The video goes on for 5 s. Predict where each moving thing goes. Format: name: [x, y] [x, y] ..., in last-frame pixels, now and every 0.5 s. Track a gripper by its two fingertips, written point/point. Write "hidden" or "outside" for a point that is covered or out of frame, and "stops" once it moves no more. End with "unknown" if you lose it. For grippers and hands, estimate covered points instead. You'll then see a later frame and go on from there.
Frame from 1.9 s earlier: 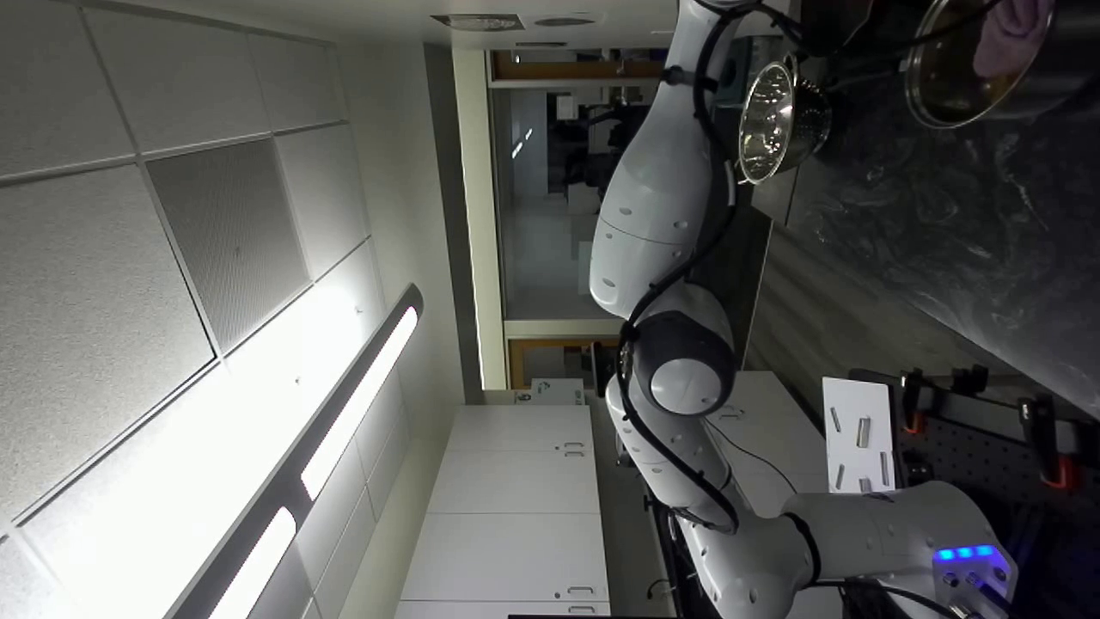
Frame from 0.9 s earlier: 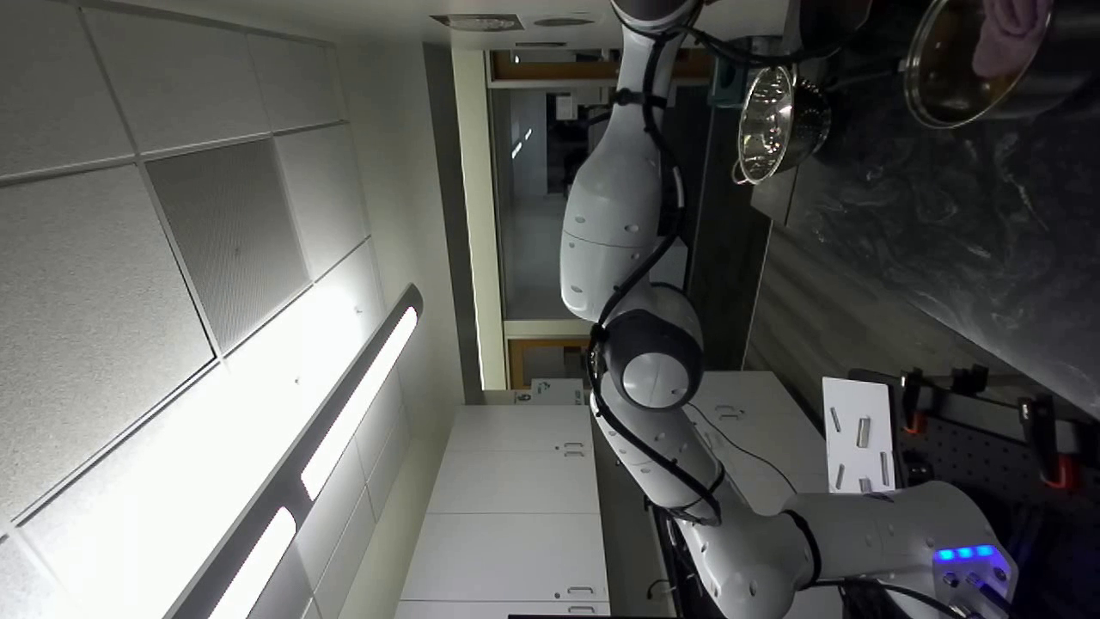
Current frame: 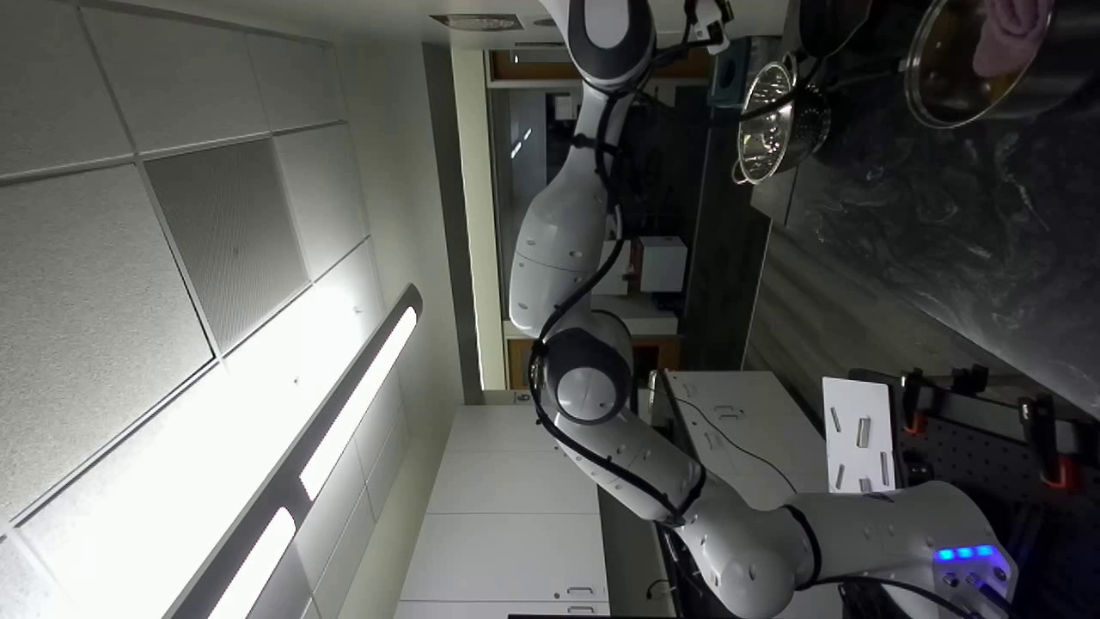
glass pot lid: hidden [932, 2] [927, 25] [932, 47] [956, 59] [972, 53] [978, 52] stops
gripper: outside outside [874, 6]/[869, 5] [895, 25]/[890, 24] [920, 36]/[914, 35] [935, 35]/[929, 34] [933, 36]/[927, 36] [955, 48]/[933, 50] [960, 48]/[915, 53] [943, 24]/[897, 30] outside/[834, 7]

